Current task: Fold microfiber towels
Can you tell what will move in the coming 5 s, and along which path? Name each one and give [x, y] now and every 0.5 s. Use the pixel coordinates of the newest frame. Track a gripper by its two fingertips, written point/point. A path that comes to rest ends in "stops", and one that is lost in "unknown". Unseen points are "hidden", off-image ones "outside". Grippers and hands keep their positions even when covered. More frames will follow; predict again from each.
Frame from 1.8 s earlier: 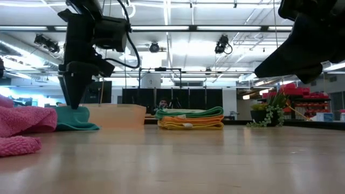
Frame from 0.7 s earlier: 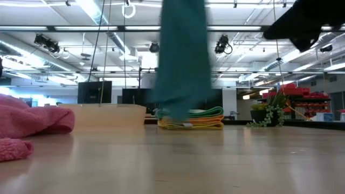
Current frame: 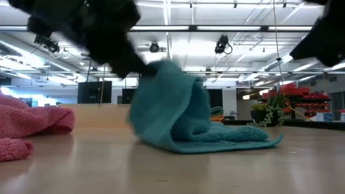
teal microfiber towel: [189, 119] [183, 129] [183, 129] [183, 130] [185, 114] [202, 89] [237, 92] [208, 130] [200, 131] [196, 131] [195, 131]
robot's left gripper: [160, 70]/[159, 70] [113, 76]/[95, 68] [174, 68]/[164, 68] [163, 101]/[156, 103] [146, 101]/[146, 101] [182, 12]/[182, 12] [208, 5]/[207, 4] [126, 111]/[125, 111] [117, 119]/[109, 119] [123, 119]/[101, 120] [123, 119]/[104, 119]
robot's right gripper: [290, 58]/[289, 59] [249, 113]/[256, 118] [247, 132]/[255, 134] [247, 131]/[255, 133] [247, 130]/[253, 131] [272, 128]/[272, 128] [301, 89]/[301, 89] [303, 84]/[303, 89] [227, 109]/[232, 118] [221, 125]/[227, 133] [211, 115]/[214, 120]

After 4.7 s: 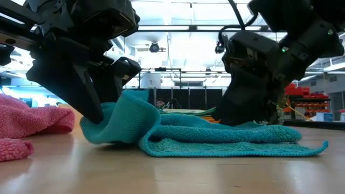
teal microfiber towel: [195, 131] [195, 131] [194, 131] [194, 132] [193, 132] [189, 130] [146, 122] [140, 129] [145, 138] [143, 138] [138, 139]
robot's left gripper: [122, 120]/[101, 121] [126, 115]/[108, 115] [141, 84]/[121, 85] [159, 89]/[138, 94] [153, 108]/[136, 112] [152, 91]/[151, 91] [27, 32]/[27, 31] outside outside [5, 71]/[4, 71] [4, 72]/[4, 71]
robot's right gripper: [215, 118]/[221, 127] [213, 118]/[214, 120] [215, 121]/[217, 123] [217, 122]/[218, 124] [217, 122]/[218, 124] [218, 123]/[219, 125] [234, 99]/[237, 103] [204, 120]/[212, 134] [207, 109]/[214, 127] [188, 120]/[198, 135] [200, 108]/[209, 119]

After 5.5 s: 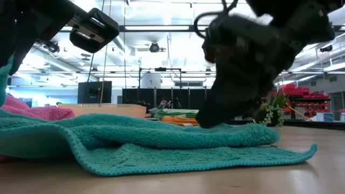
teal microfiber towel: [134, 141] [121, 108] [123, 109] [125, 110] [127, 110] [162, 117] [206, 100] [223, 92] [232, 97] [240, 101] [241, 102]
robot's left gripper: [5, 71]/[4, 71] outside outside outside outside outside outside [118, 50]/[94, 41] [193, 100]/[188, 109] [197, 103]/[188, 114] [198, 114]/[189, 123]
robot's right gripper: [198, 120]/[203, 126] [231, 54]/[231, 54] [240, 37]/[240, 37] [238, 128]/[240, 132] [236, 131]/[237, 137] [234, 78]/[234, 78] outside [241, 14]/[241, 15] [242, 26]/[242, 27] stops

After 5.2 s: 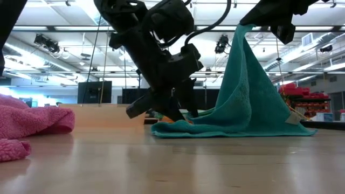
teal microfiber towel: [241, 102] [241, 102] [225, 75] [214, 58] [222, 78] [231, 97] [236, 112] [232, 107] [228, 102] [204, 96] [192, 114]
robot's left gripper: [197, 117]/[188, 127] [193, 118]/[191, 121] [182, 44]/[182, 44] [171, 0]/[171, 0] [150, 40]/[149, 40] [148, 77]/[148, 77] [150, 74]/[149, 73] [150, 74]/[149, 74] [150, 74]/[149, 73] outside [46, 54]/[44, 53]
robot's right gripper: [242, 26]/[242, 26] [242, 27]/[242, 27] [254, 4]/[254, 4] outside [341, 52]/[341, 53] outside outside outside outside outside outside

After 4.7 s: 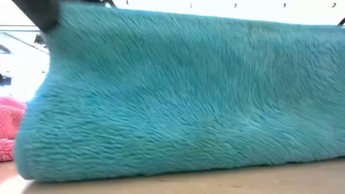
teal microfiber towel: [189, 94] [194, 127] [199, 131] [204, 135] [208, 139] [216, 139] [227, 140] [224, 140] [224, 140] [224, 140] [240, 144]
robot's left gripper: [47, 26]/[42, 22] [82, 87]/[80, 86] [100, 107]/[99, 107] [106, 109]/[103, 108] [118, 107]/[114, 107] [162, 119]/[162, 119] [185, 120]/[185, 120] [230, 79]/[230, 78] [214, 113]/[214, 113] [191, 138]/[191, 138] [185, 139]/[185, 139]
robot's right gripper: outside [306, 76]/[306, 76] [275, 91]/[275, 91] [269, 94]/[268, 94] [285, 88]/[283, 94] [315, 135]/[315, 135] [298, 129]/[298, 129] [267, 78]/[267, 78] [262, 92]/[262, 92] [254, 127]/[254, 127] [282, 150]/[281, 150]

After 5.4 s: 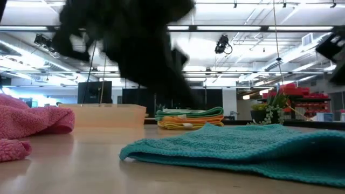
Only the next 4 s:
teal microfiber towel: [253, 148] [253, 153] [258, 155] [269, 154] [278, 157] [264, 155] stops
robot's left gripper: [199, 104]/[199, 104] [194, 154]/[194, 154] [208, 108]/[208, 108] [207, 130]/[206, 130] [199, 146]/[199, 146] [205, 92]/[204, 92] [200, 95]/[198, 94] [190, 137]/[188, 137] [191, 138]/[191, 138]
robot's right gripper: [330, 85]/[330, 85] [289, 122]/[289, 122] [304, 138]/[304, 138] [300, 121]/[300, 121] outside outside outside outside outside

